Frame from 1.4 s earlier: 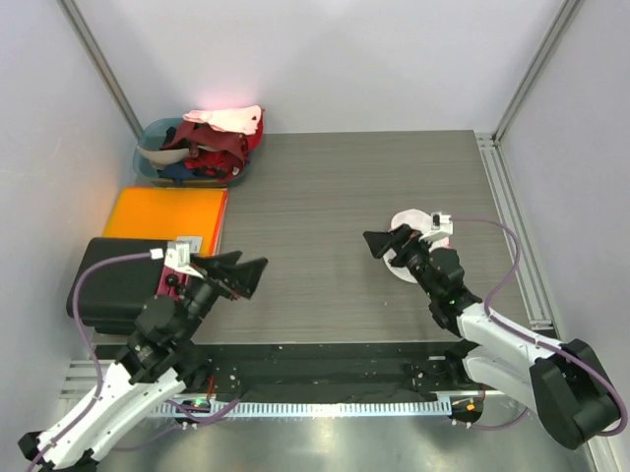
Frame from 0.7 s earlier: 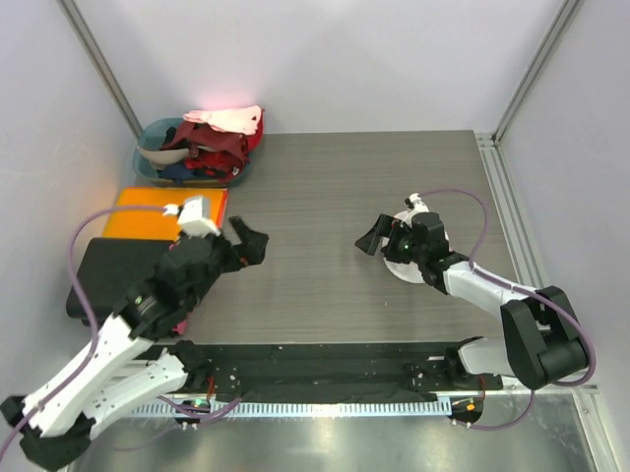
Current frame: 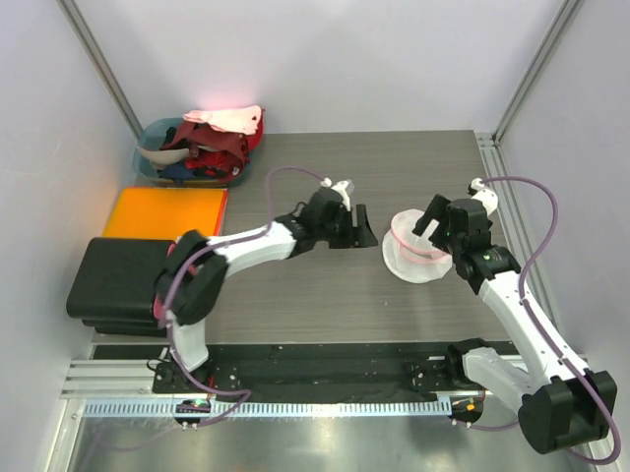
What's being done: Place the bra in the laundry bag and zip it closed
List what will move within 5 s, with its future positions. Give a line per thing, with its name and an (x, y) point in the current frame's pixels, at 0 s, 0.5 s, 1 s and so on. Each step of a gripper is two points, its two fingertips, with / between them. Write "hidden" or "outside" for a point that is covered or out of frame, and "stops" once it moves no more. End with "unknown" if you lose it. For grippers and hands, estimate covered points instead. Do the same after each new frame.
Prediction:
white mesh laundry bag with pink trim: (417, 247) (392, 251) (366, 254) (348, 269) (345, 270) (347, 266) (350, 261) (344, 266) (338, 271) (338, 270) (361, 235)
robot's left gripper: (357, 244)/(377, 243) (387, 253)/(390, 253) (347, 255)/(347, 255) (313, 267)/(318, 268) (299, 267)/(311, 268) (303, 289)/(313, 288) (314, 289)/(330, 288) (332, 275)/(352, 270) (314, 273)/(334, 269) (312, 267)/(321, 266) (346, 229)/(346, 229)
robot's right gripper: (419, 223)/(451, 238) (414, 243)/(443, 248) (374, 262)/(395, 256) (347, 263)/(366, 254) (340, 273)/(363, 260) (347, 270)/(360, 262) (353, 239)/(353, 238) (366, 230)/(367, 230) (373, 238)/(373, 238) (375, 239)/(375, 239) (394, 206)/(394, 206)

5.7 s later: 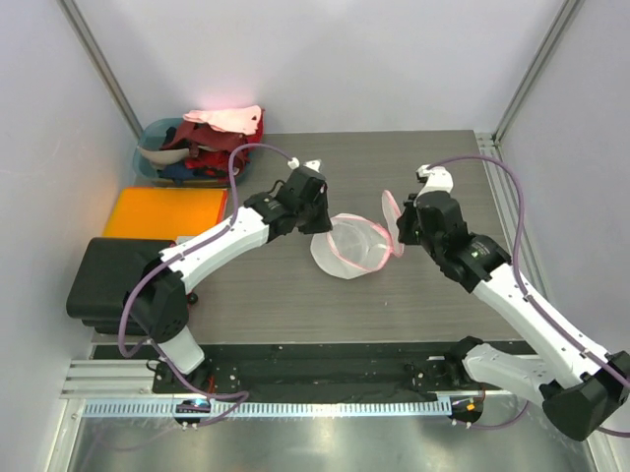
pink bra: (227, 120) (227, 120) (227, 120) (227, 120) (227, 120) (227, 120) (228, 120) (228, 117) (229, 117) (219, 123) (223, 178)
robot's left gripper: (331, 226)/(331, 226) (325, 219)/(325, 219) (317, 226)/(317, 226) (309, 232)/(312, 232) (271, 207)/(295, 202) (206, 143)/(214, 128) (205, 133)/(209, 118) (208, 116)/(209, 113) (209, 111)/(209, 111) (199, 59)/(199, 59) (239, 122)/(239, 122)
robot's right gripper: (401, 220)/(401, 220) (413, 226)/(413, 226) (405, 230)/(432, 242) (374, 249)/(396, 254) (369, 250)/(396, 253) (368, 229)/(397, 231) (368, 232)/(397, 233) (366, 234)/(396, 236) (357, 241)/(387, 241) (357, 244)/(387, 244) (354, 248)/(384, 246)

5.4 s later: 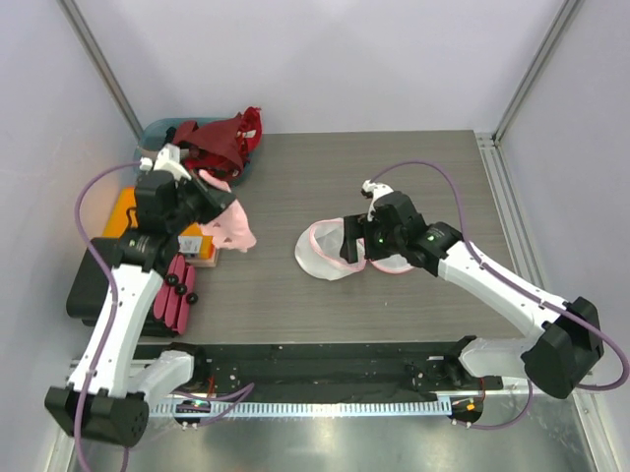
pink bra: (225, 217) (215, 274) (227, 306) (251, 312) (255, 310) (256, 310) (256, 310) (255, 309) (254, 305) stops
robot's left gripper: (234, 195)/(234, 195) (219, 267)/(219, 267) (242, 284)/(242, 284) (269, 295)/(297, 291) (229, 313)/(253, 294) (228, 317)/(238, 305) (235, 313)/(244, 302) (240, 306)/(241, 306) (241, 296)/(242, 295) (245, 284)/(248, 283) (234, 281)/(259, 270)
robot's right gripper: (341, 254)/(370, 247) (307, 279)/(332, 266) (311, 280)/(336, 269) (320, 287)/(345, 277) (311, 292)/(336, 282) (291, 302)/(314, 288) (291, 302)/(314, 288) (291, 302)/(314, 288) (283, 294)/(306, 280) (272, 297)/(295, 283) (285, 334)/(307, 317)

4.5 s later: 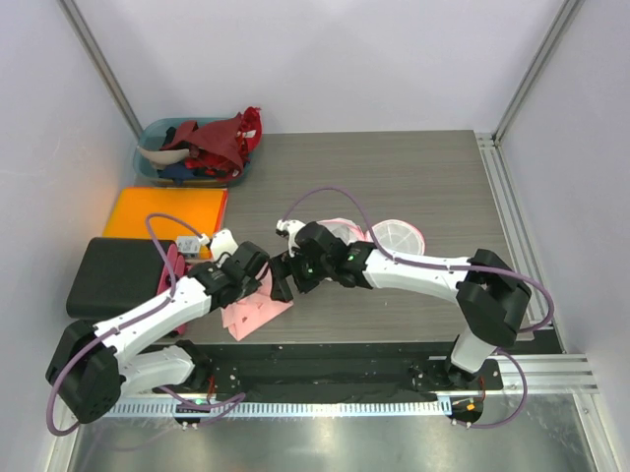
robot's left gripper: (245, 284)/(248, 283) (234, 281)/(259, 270) (234, 280)/(261, 266) (233, 279)/(257, 265) (246, 260)/(246, 260) (233, 266)/(233, 266) (229, 285)/(230, 285) (221, 300)/(236, 286) (226, 293)/(243, 278) (236, 308)/(249, 299) (239, 303)/(249, 297)
robot's right gripper: (272, 297)/(295, 283) (285, 334)/(307, 317) (286, 334)/(308, 319) (286, 335)/(308, 320) (291, 339)/(299, 333) (275, 328)/(277, 327) (280, 308)/(281, 308) (286, 301)/(289, 300) (283, 315)/(291, 310) (284, 326)/(293, 320) (283, 329)/(297, 323)

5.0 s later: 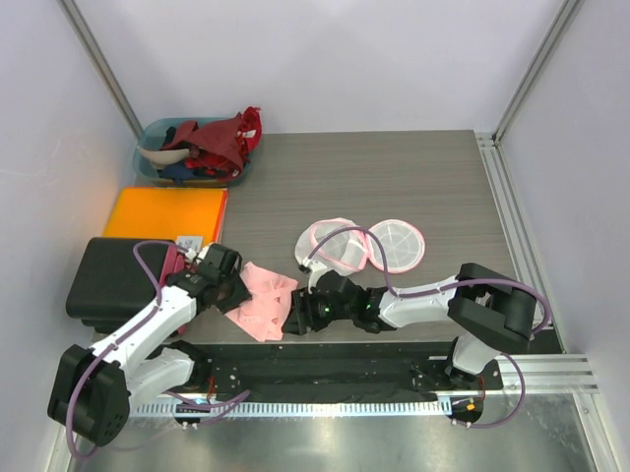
pink bra: (261, 301) (260, 299) (263, 297) (268, 295) (268, 295) (267, 294) (265, 295) (260, 300) (288, 287) (320, 243) (368, 220)
robot's left gripper: (239, 303)/(249, 297) (243, 297)/(243, 297) (246, 293)/(246, 293) (253, 290)/(253, 290) (254, 297)/(254, 297) (253, 297)/(253, 297) (250, 299)/(255, 293) (225, 268)/(240, 252) (239, 242)/(259, 231) (296, 233)/(315, 227) (311, 235)/(326, 232)
robot's right gripper: (283, 329)/(297, 323) (278, 328)/(294, 323) (277, 329)/(295, 324) (276, 319)/(297, 321) (276, 306)/(296, 313) (270, 305)/(281, 309) (277, 306)/(278, 306) (268, 309)/(268, 309) (283, 277)/(283, 277) (330, 233)/(330, 233) (369, 218)/(370, 218)

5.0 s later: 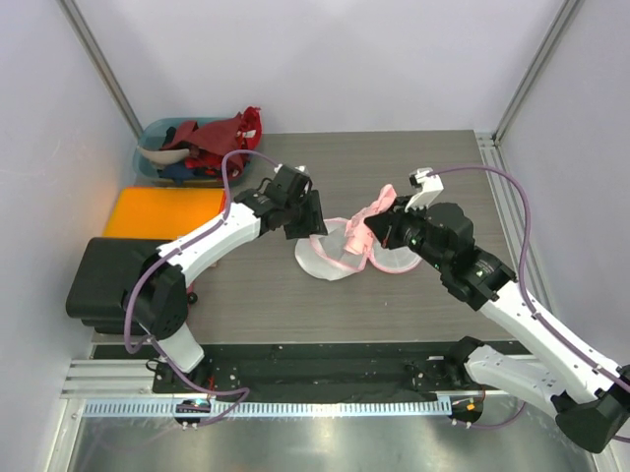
white mesh laundry bag with pink trim: (358, 248) (357, 248) (356, 249) (355, 250) (356, 248) (349, 241) (331, 235) (320, 241) (309, 244) stops
pink bra: (368, 220) (359, 227) (351, 233) (341, 246) (343, 249) (343, 247) (334, 241) (324, 244) (313, 245) (308, 244) (307, 244)
robot's left gripper: (311, 235)/(326, 232) (307, 232)/(324, 230) (318, 234)/(320, 234) (323, 233)/(324, 233) (328, 240)/(328, 240) (337, 255)/(337, 255) (325, 260)/(337, 260) (299, 243)/(318, 241) (276, 250)/(293, 246) (277, 237)/(293, 233) (273, 242)/(287, 238)
robot's right gripper: (368, 219)/(369, 218) (364, 226)/(364, 226) (353, 232)/(353, 232) (335, 248)/(335, 248) (329, 247)/(329, 247) (329, 236)/(329, 236) (323, 233)/(323, 234) (314, 240)/(314, 240) (315, 248)/(331, 249) (330, 234)/(351, 236) (325, 239)/(338, 242)

